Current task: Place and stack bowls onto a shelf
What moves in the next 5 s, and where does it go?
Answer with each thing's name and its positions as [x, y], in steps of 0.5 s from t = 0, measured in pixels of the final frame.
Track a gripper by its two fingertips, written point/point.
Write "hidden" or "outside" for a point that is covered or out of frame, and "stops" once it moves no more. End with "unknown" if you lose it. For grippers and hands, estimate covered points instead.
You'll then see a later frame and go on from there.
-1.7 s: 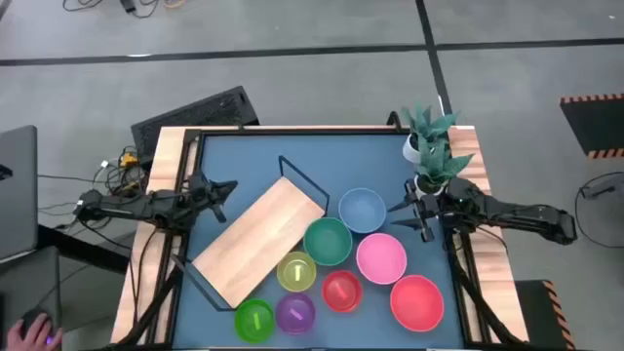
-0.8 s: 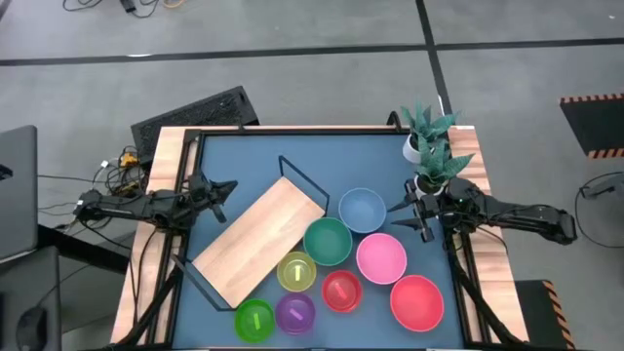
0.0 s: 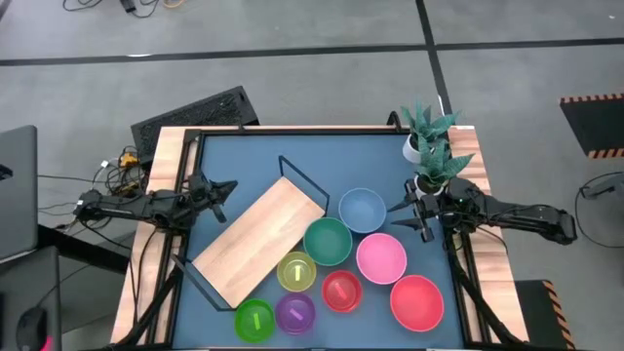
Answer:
robot's left gripper: [237, 182]/[237, 182] [237, 182]/[237, 182] [233, 177]/[233, 177] [211, 157]/[206, 160] [234, 144]/[233, 151] [285, 183]/[285, 193] [266, 271]/[265, 283] [263, 290]/[257, 304] [267, 293]/[262, 307] [270, 294]/[266, 307] [269, 299]/[264, 312]
robot's right gripper: [392, 223]/[389, 212] [392, 223]/[389, 211] [392, 223]/[389, 212] [392, 223]/[389, 211] [392, 223]/[389, 212] [399, 202]/[395, 195] [403, 199]/[398, 192] [399, 199]/[395, 193] stops

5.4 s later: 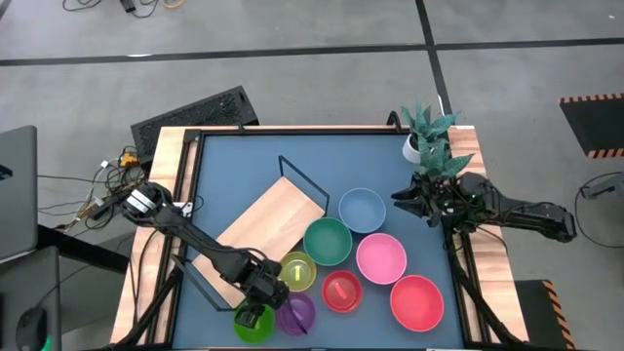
light green bowl: [254, 321] [254, 321] [256, 323] [259, 324] [258, 306] [257, 288] [239, 274] [232, 268] stops
robot's left gripper: [269, 299]/[264, 310] [270, 301]/[268, 305] [268, 304]/[268, 304] [267, 302]/[267, 302] [270, 290]/[270, 290] [261, 266]/[261, 266] [244, 252]/[244, 252] [235, 248]/[235, 248] [239, 241]/[239, 250] [277, 210]/[283, 219] [293, 236]/[297, 246]

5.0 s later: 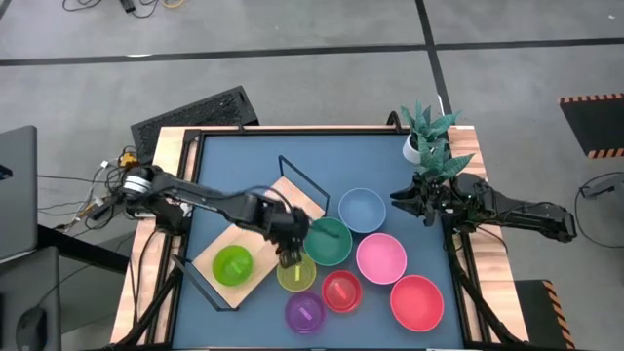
translucent yellow bowl: [296, 271] [296, 271] [296, 271] [296, 271] [296, 272] [297, 274] [297, 273] [290, 268] [266, 263] [243, 258] [233, 261]
robot's left gripper: [293, 236]/[297, 246] [297, 245]/[298, 256] [299, 251]/[299, 263] [300, 252]/[299, 263] [299, 253]/[299, 254] [298, 256]/[298, 256] [300, 253]/[300, 253] [298, 250]/[298, 250] [279, 242]/[279, 242] [240, 236]/[240, 236] [228, 242]/[228, 242]

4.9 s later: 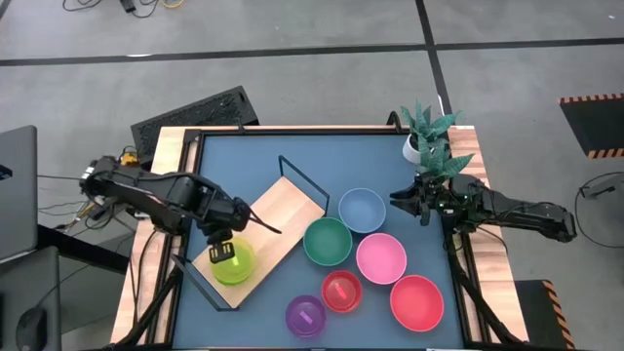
dark green bowl: [328, 241] [328, 241] [328, 241] [328, 241] [328, 241] [328, 241] [328, 241] [330, 244] [330, 248] [326, 250] [293, 217]
robot's left gripper: [229, 240]/[229, 240] [227, 245]/[227, 245] [228, 245]/[228, 246] [234, 240]/[237, 249] [280, 201]/[287, 209] [306, 210]/[313, 217] [309, 217]/[315, 224] [315, 226]/[316, 228] [317, 227]/[317, 227] [313, 228]/[313, 228] [280, 197]/[280, 197]

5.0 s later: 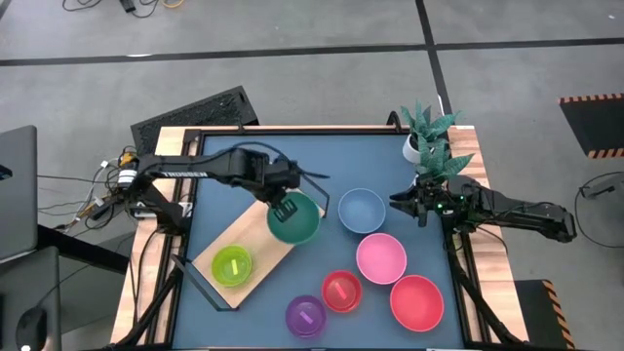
dark green bowl: [293, 217] [284, 208] stops
robot's left gripper: [280, 197]/[280, 197] [270, 190]/[270, 190] [271, 185]/[271, 185] [272, 186]/[274, 188] [266, 184]/[272, 190] [292, 180]/[297, 187] [338, 196]/[340, 206] [363, 214]/[362, 224] [357, 219]/[354, 228] [354, 224]/[351, 232] [350, 226]/[348, 230]

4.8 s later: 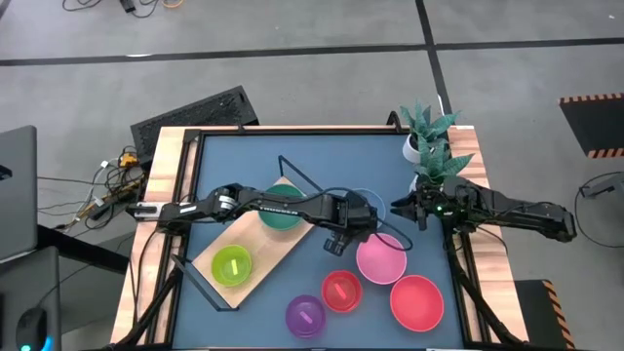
blue bowl: [362, 211] [359, 203] [357, 195] [364, 170] [319, 158] [276, 175] [283, 197] [283, 200] [282, 200] [281, 203] [281, 206]
robot's left gripper: [353, 222]/[350, 230] [345, 228]/[345, 228] [349, 220]/[349, 220] [365, 196]/[365, 196] [317, 175]/[317, 175] [291, 204]/[291, 204] [288, 222]/[288, 222] [294, 218]/[294, 218] [292, 220]/[292, 220] [291, 223]/[291, 223] [288, 219]/[290, 226]

